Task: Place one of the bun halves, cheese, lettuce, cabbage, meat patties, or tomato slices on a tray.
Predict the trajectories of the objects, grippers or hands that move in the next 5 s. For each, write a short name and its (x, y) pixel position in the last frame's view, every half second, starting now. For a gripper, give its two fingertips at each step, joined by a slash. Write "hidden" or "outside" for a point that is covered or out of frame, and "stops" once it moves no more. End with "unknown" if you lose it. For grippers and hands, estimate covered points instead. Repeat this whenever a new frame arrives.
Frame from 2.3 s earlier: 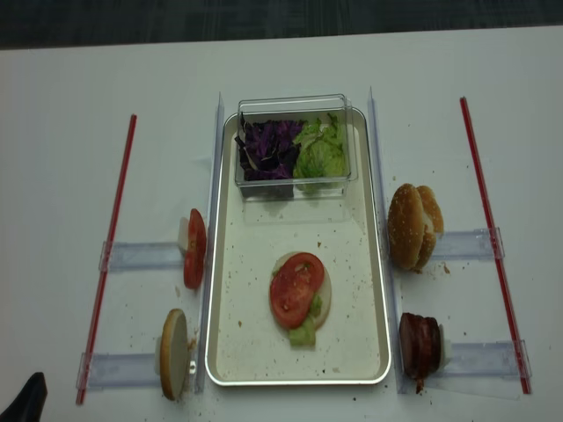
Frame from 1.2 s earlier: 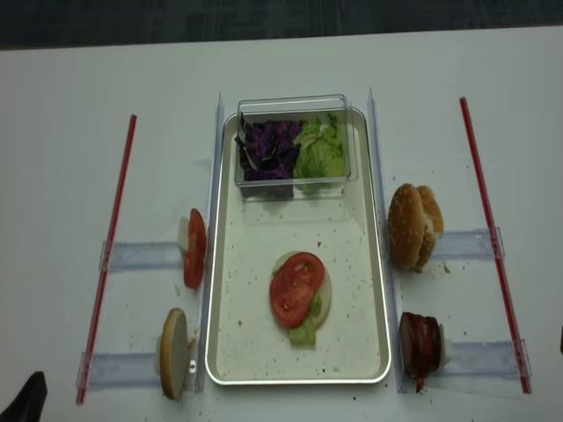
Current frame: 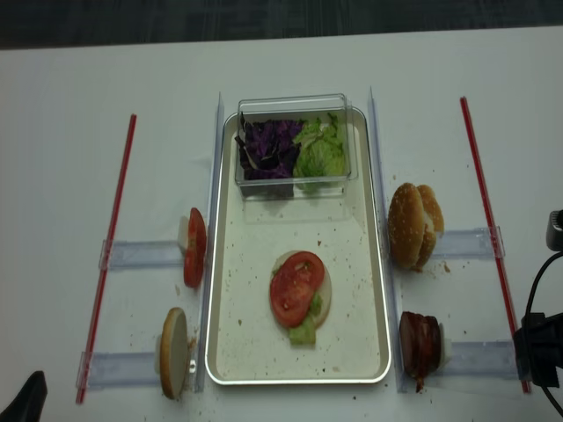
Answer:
robot's right gripper: (561, 362)/outside (548, 356)/outside (537, 326)/outside (517, 311)/outside (454, 322)/(515, 318) (407, 335)/(468, 328) (360, 343)/(420, 332) (354, 344)/(410, 335) (353, 348)/(408, 338) (384, 345)/(412, 338) (399, 343)/(410, 340)

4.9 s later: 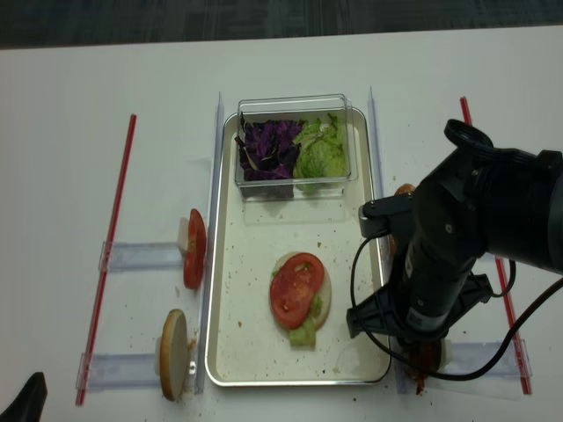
round meat slice: (408, 343) (406, 331) (404, 313) (403, 305) (400, 292) (403, 273) (403, 258) (431, 248) (365, 243) (310, 231) (298, 244)
robot's right gripper: (399, 343)/(410, 340) (398, 337)/(409, 334) (397, 311)/(408, 308) (391, 300)/(402, 297) (387, 292)/(398, 289) (391, 274)/(402, 271) (391, 257)/(401, 254) (437, 248)/(448, 246) (347, 245)/(357, 244) (268, 227)/(277, 228) (264, 243)/(273, 244)

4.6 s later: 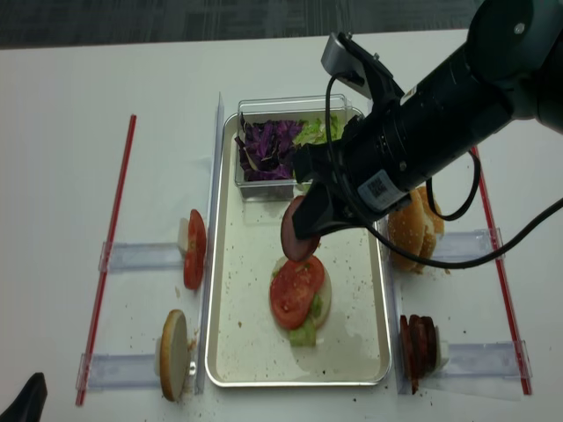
round meat slice: (300, 229) (297, 248) (293, 266) (291, 280) (291, 283) (295, 285) (299, 287) stops
robot's right gripper: (267, 227)/(276, 228) (264, 248)/(273, 249) (259, 265)/(267, 266) (258, 276)/(266, 277) (259, 278)/(266, 279) (242, 276)/(283, 282) (249, 282)/(293, 286) (254, 285)/(298, 289) (260, 289)/(305, 291) (256, 256)/(302, 255) (250, 231)/(297, 230)

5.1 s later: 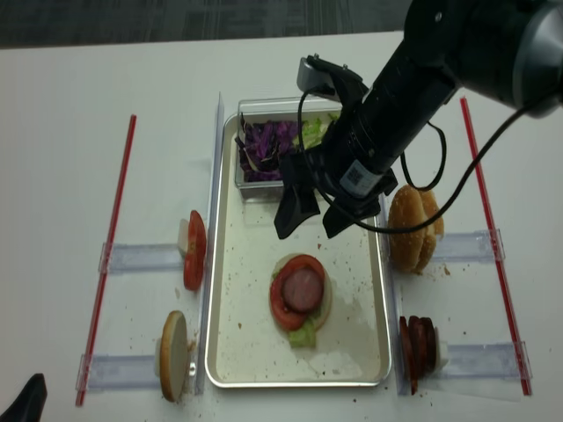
robot's right gripper: (252, 229)/(300, 228) (268, 235)/(316, 231) (315, 238)/(364, 230) (324, 226)/(374, 216) (368, 220)/(420, 205) (373, 218)/(426, 203) (477, 185)/(534, 182) (519, 177)/outside (530, 205)/outside (558, 316)/outside outside

